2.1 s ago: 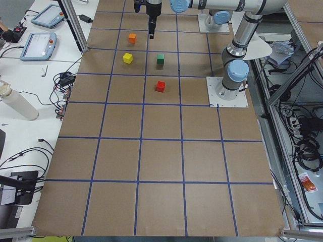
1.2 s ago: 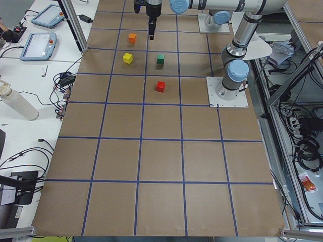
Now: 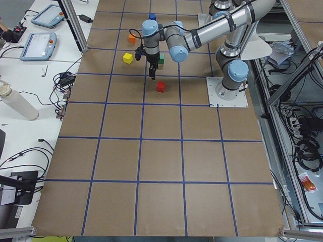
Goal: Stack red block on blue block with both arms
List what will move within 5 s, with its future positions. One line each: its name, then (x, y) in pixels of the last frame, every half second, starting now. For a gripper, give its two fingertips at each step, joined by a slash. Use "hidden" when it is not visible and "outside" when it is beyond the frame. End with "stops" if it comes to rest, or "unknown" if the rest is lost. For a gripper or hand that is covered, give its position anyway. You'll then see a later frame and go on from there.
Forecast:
red block: (160, 87) (160, 87) (160, 87) (155, 78) (146, 63) (146, 54) (145, 47) stops
right gripper: (153, 79)/(151, 75) (155, 84)/(155, 79) (157, 88)/(158, 83) (153, 82)/(154, 77) (144, 66)/(145, 62) (144, 57)/(145, 53) (143, 50)/(145, 46) (140, 51)/(143, 46) (140, 50)/(143, 45) (143, 47)/(146, 42) (148, 43)/(149, 38)

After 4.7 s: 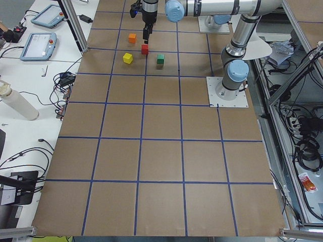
red block: (145, 49) (145, 49) (145, 49) (145, 49) (145, 49) (145, 49) (144, 42) (144, 35) hidden hidden hidden
right gripper: (146, 43)/(148, 38) (149, 42)/(150, 37) (151, 41)/(152, 37) stops
left gripper: outside outside (142, 29)/(142, 25) (143, 34)/(143, 30) (143, 43)/(143, 38) (143, 51)/(143, 46) (142, 44)/(143, 40) (142, 37)/(142, 33) (144, 28)/(144, 25) (149, 18)/(149, 15) (152, 12)/(152, 9)

